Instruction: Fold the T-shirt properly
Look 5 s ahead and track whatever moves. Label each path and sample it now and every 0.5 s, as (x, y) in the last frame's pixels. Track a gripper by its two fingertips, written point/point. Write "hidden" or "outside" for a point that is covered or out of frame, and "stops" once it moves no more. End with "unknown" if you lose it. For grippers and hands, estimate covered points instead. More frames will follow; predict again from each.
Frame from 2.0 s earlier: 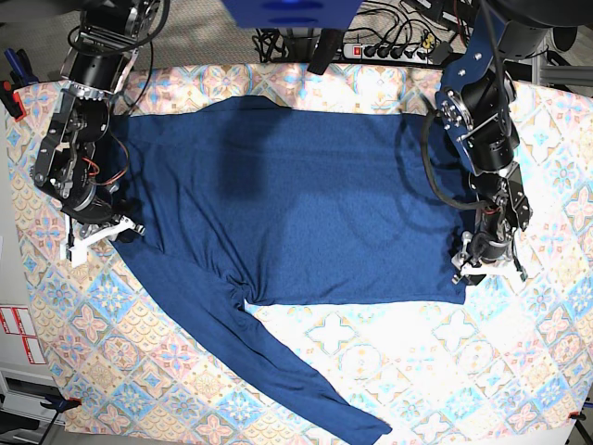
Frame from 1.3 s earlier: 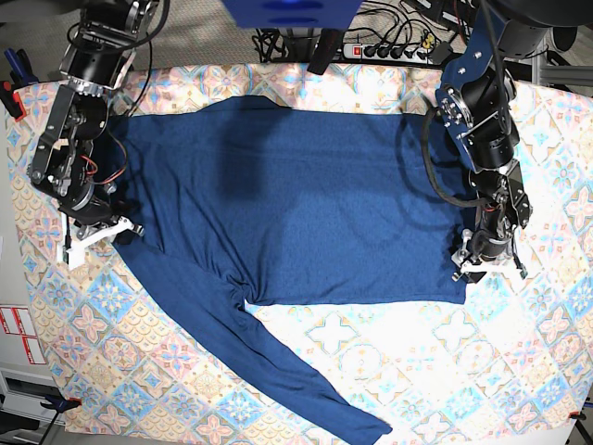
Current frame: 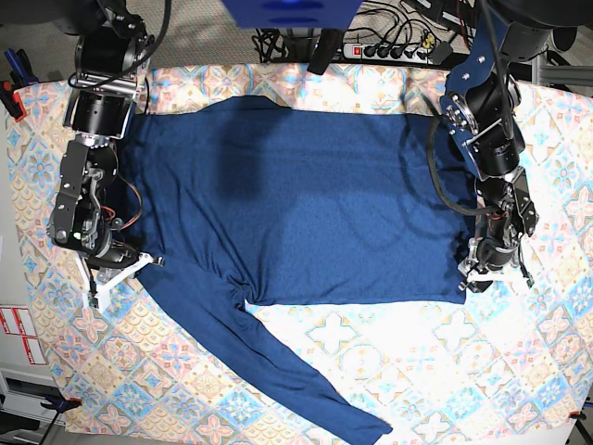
blue long-sleeved T-shirt: (285, 225) (285, 225) (285, 225) (285, 225) (285, 225) (285, 225) (285, 225) (284, 224) (280, 220) (275, 215) (272, 210)
robot's left gripper: (487, 269)/(470, 286) (467, 261)/(450, 278) (456, 259)/(447, 268) (451, 259)/(450, 260) (451, 258)/(450, 259) (455, 257)/(454, 258) (453, 256)/(453, 257) (453, 256)/(453, 257) (456, 250)/(456, 251) (463, 239)/(462, 239) (467, 229)/(466, 230)
robot's right gripper: (145, 258)/(136, 255) (147, 258)/(138, 256) (146, 259)/(136, 257) (149, 254)/(140, 252) (138, 277)/(114, 269) (160, 263)/(136, 261) (156, 261)/(132, 257) (144, 259)/(140, 258) (138, 252)/(137, 252) (106, 252)/(106, 252) (95, 233)/(94, 234)

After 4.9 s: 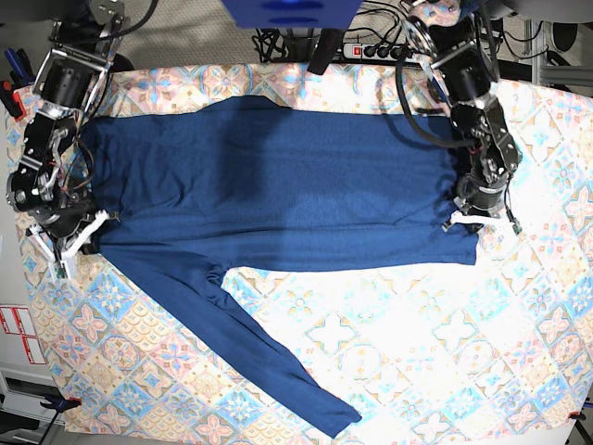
robot's right gripper: (95, 239)/(94, 239) (106, 223)/(105, 223) (129, 235)/(113, 240) (153, 232)/(138, 236) (150, 237)/(140, 239) (137, 234)/(137, 234) (97, 209)/(97, 209) (122, 241)/(106, 245) (160, 237)/(143, 241) (156, 240)/(139, 242) (151, 237)/(134, 240)

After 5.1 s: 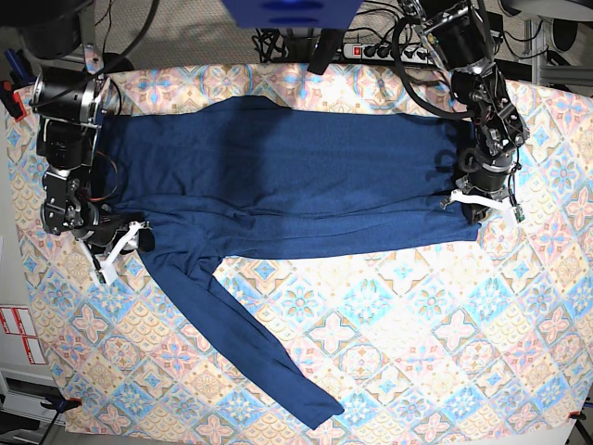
blue long-sleeved T-shirt: (271, 203) (271, 202) (265, 196) (263, 189) (261, 185) (258, 183) stops
robot's left gripper: (469, 218)/(468, 219) (469, 218)/(468, 219) (470, 218)/(468, 219) (473, 208)/(471, 209) (482, 203)/(481, 203) (473, 182)/(472, 183) (469, 167)/(468, 168) (476, 161)/(459, 168) stops
robot's right gripper: (152, 234)/(135, 236) (142, 226)/(141, 227) (110, 222)/(109, 223) (102, 199)/(101, 199) (110, 195)/(109, 195) (108, 187)/(107, 187) (109, 181)/(105, 182) (108, 224)/(95, 226) (162, 257)/(150, 262) (183, 264)/(165, 271) (185, 255)/(166, 259)

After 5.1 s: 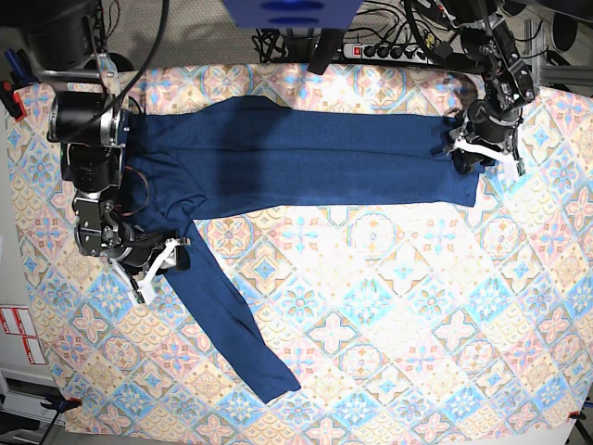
blue long-sleeved T-shirt: (256, 182) (256, 182) (257, 181) (257, 181) (258, 178) (260, 173) (262, 168) stops
robot's left gripper: (475, 160)/(458, 168) (477, 157)/(459, 165) (476, 157)/(459, 165) (485, 165)/(472, 176) (490, 183)/(476, 193) (482, 184)/(468, 194) stops
robot's right gripper: (185, 255)/(166, 258) (174, 258)/(155, 261) (168, 257)/(148, 260) (184, 249)/(179, 251) (161, 232)/(160, 233) (149, 201)/(148, 201) (230, 149)/(229, 150) (266, 130)/(264, 133) (186, 213)/(173, 220) (196, 230)/(185, 232) (227, 227)/(216, 229)

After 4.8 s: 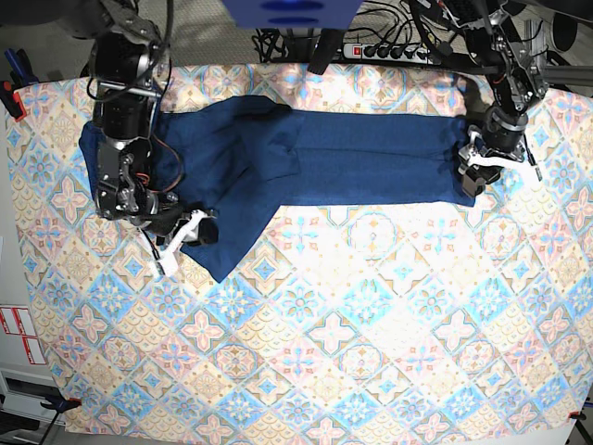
robot's right gripper: (216, 225)/(205, 226) (239, 221)/(239, 222) (243, 243)/(243, 243) (200, 238)/(184, 242) (212, 237)/(197, 240) (213, 244)/(212, 245) (273, 220)/(272, 220) (331, 199)/(330, 200) (390, 153)/(390, 154) (399, 176)/(399, 177) (406, 194)/(406, 196)

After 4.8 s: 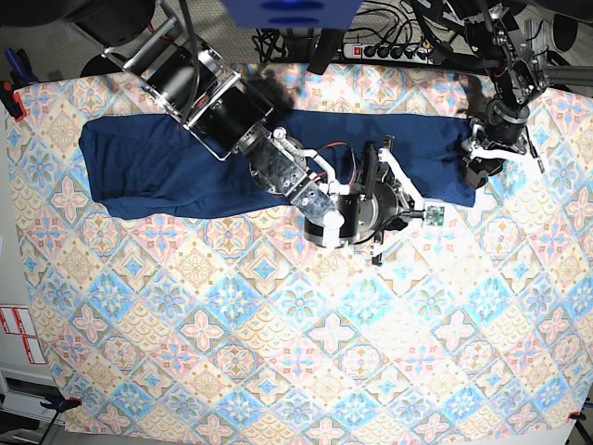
blue long-sleeved T-shirt: (269, 159) (269, 159) (269, 159) (269, 159) (269, 159) (269, 159) (269, 159) (274, 160) (291, 161) (293, 162) (263, 163)
robot's left gripper: (483, 175)/(469, 185) (483, 175)/(469, 185) (490, 174)/(476, 184) (511, 171)/(483, 186) (490, 172)/(456, 182) (478, 161)/(445, 171) (448, 162)/(435, 165) (425, 166)/(420, 167) (494, 183)/(491, 184) (423, 216)/(419, 216) (322, 206)/(318, 205)
robot's right gripper: (400, 193)/(400, 194) (412, 192)/(411, 197) (311, 259)/(303, 270) (191, 213)/(181, 221) (169, 212)/(157, 219) (168, 212)/(157, 219) (167, 219)/(156, 226) (165, 216)/(153, 223) (162, 214)/(150, 221) (125, 217)/(113, 222) (118, 215)/(106, 220)

